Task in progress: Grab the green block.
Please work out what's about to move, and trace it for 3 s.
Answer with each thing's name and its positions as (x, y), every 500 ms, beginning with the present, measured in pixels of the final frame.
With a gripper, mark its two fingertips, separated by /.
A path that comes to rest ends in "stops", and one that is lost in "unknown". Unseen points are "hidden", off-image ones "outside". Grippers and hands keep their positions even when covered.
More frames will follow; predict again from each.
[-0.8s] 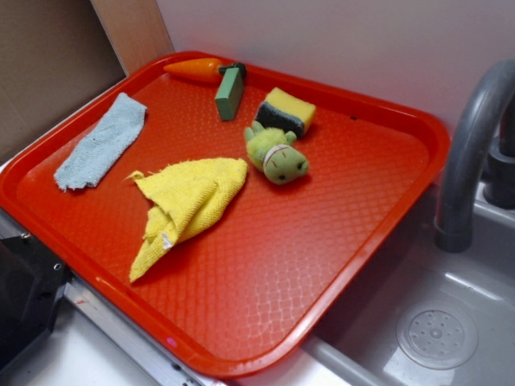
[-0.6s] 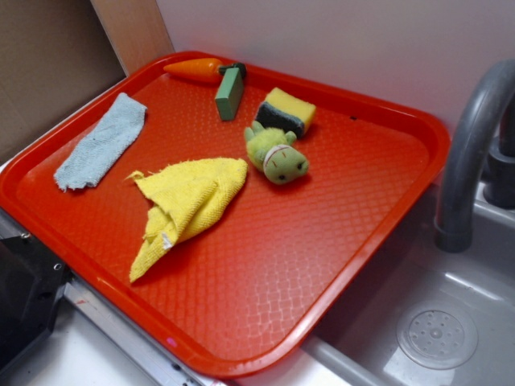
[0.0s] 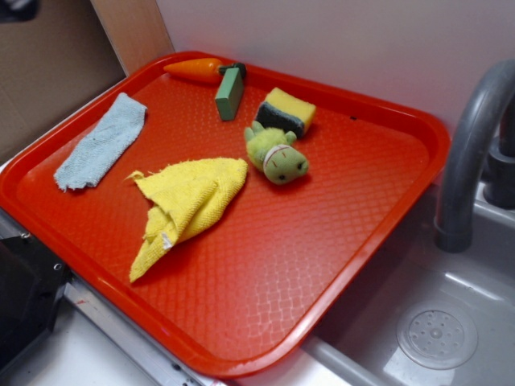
green block: (229, 94) (229, 94) (229, 94) (229, 94) (229, 94) (209, 81) (134, 27)
robot's right gripper: outside/(26, 0) (66, 28)/(126, 11) (140, 57)/(195, 45) (188, 88)/(239, 82) (213, 106)/(256, 104) (210, 101)/(234, 102) (137, 39)/(162, 41)

